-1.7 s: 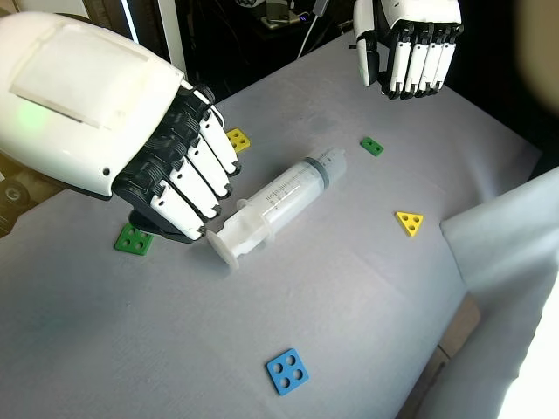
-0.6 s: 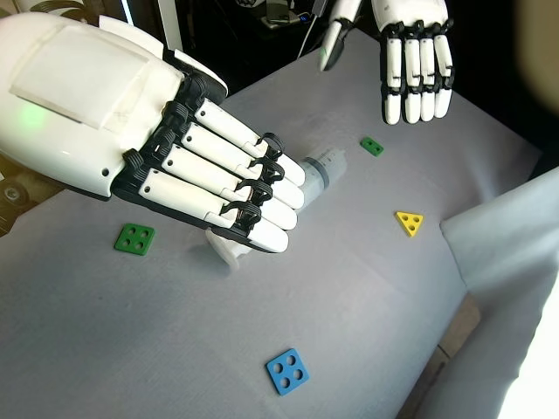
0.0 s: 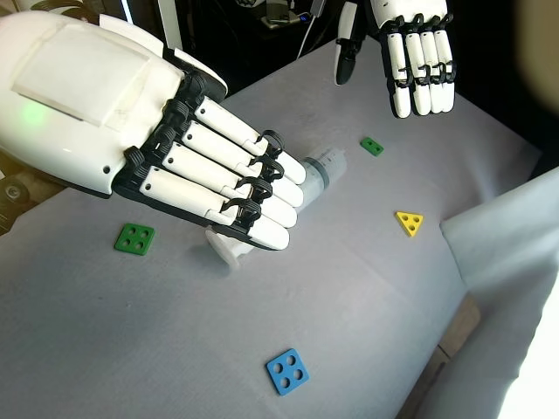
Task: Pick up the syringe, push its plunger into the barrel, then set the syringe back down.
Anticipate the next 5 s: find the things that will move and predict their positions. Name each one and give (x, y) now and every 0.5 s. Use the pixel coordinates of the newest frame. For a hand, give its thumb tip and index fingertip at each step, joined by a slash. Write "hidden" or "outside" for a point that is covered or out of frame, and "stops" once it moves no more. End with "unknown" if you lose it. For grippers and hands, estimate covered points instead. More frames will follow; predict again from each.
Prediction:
large clear plastic syringe: (280, 205) (280, 205) (280, 205) (280, 205) (280, 205) (280, 205) (280, 204) (280, 203) (282, 199) (294, 190) (316, 176)
left robot hand: (224, 93)/(303, 177) (224, 93)/(302, 178) (225, 93)/(302, 178) (225, 93)/(303, 178) (225, 93)/(301, 179) (225, 92)/(300, 179) (225, 91)/(300, 178) (226, 90)/(299, 179) (229, 83)/(293, 182) (232, 71)/(291, 184) (230, 51)/(304, 172)
right robot hand: (340, 84)/(402, 116) (305, 108)/(348, 152) (285, 133)/(319, 181) (276, 158)/(307, 207) (274, 178)/(306, 229) (276, 181)/(308, 233) (279, 180)/(310, 233) (282, 179)/(311, 231) (284, 175)/(307, 216) (290, 165)/(317, 203) (308, 152)/(341, 194)

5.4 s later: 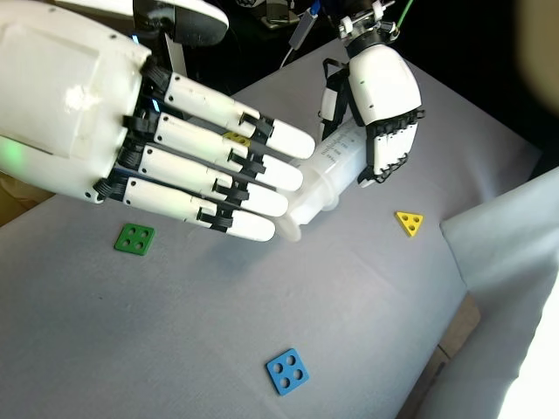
large clear plastic syringe: (333, 165) (341, 151) (334, 142) (336, 138) (344, 136) (351, 134) (361, 130) (367, 128) (369, 125) (347, 128) (327, 138)
left robot hand: (226, 26)/(313, 148) (221, 94)/(268, 226) (228, 90)/(271, 224) (249, 79)/(288, 217) (276, 70)/(311, 210) (302, 60)/(333, 203) (325, 43)/(355, 185) (339, 33)/(369, 171) (347, 26)/(376, 160) (308, 89)/(332, 213) (269, 152)/(307, 275)
right robot hand: (324, 141)/(362, 185) (333, 125)/(373, 170) (327, 114)/(368, 164) (328, 110)/(371, 161) (331, 111)/(376, 161) (335, 112)/(381, 161) (340, 112)/(388, 157) (342, 113)/(390, 156) (342, 113)/(390, 156) (324, 110)/(366, 162) (315, 112)/(351, 167)

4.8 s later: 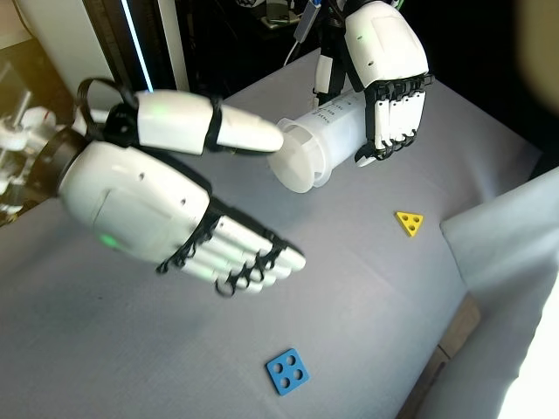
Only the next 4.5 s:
large clear plastic syringe: (337, 133) (311, 146) (296, 152) (288, 166) (289, 169) (288, 168) (293, 176) (299, 183) (304, 190) (304, 190)
left robot hand: (282, 141)/(304, 263) (249, 168)/(312, 292) (226, 138)/(307, 214) (220, 148)/(302, 204) (214, 158)/(293, 211) (213, 159)/(293, 209) (213, 156)/(295, 205) (213, 153)/(297, 200) (213, 150)/(299, 196) (211, 154)/(249, 186)
right robot hand: (319, 108)/(358, 164) (310, 119)/(340, 172) (293, 131)/(319, 175) (286, 147)/(311, 187) (287, 150)/(312, 189) (286, 149)/(311, 189) (283, 133)/(323, 182) (280, 117)/(335, 174) (278, 100)/(347, 166) (296, 79)/(326, 106)

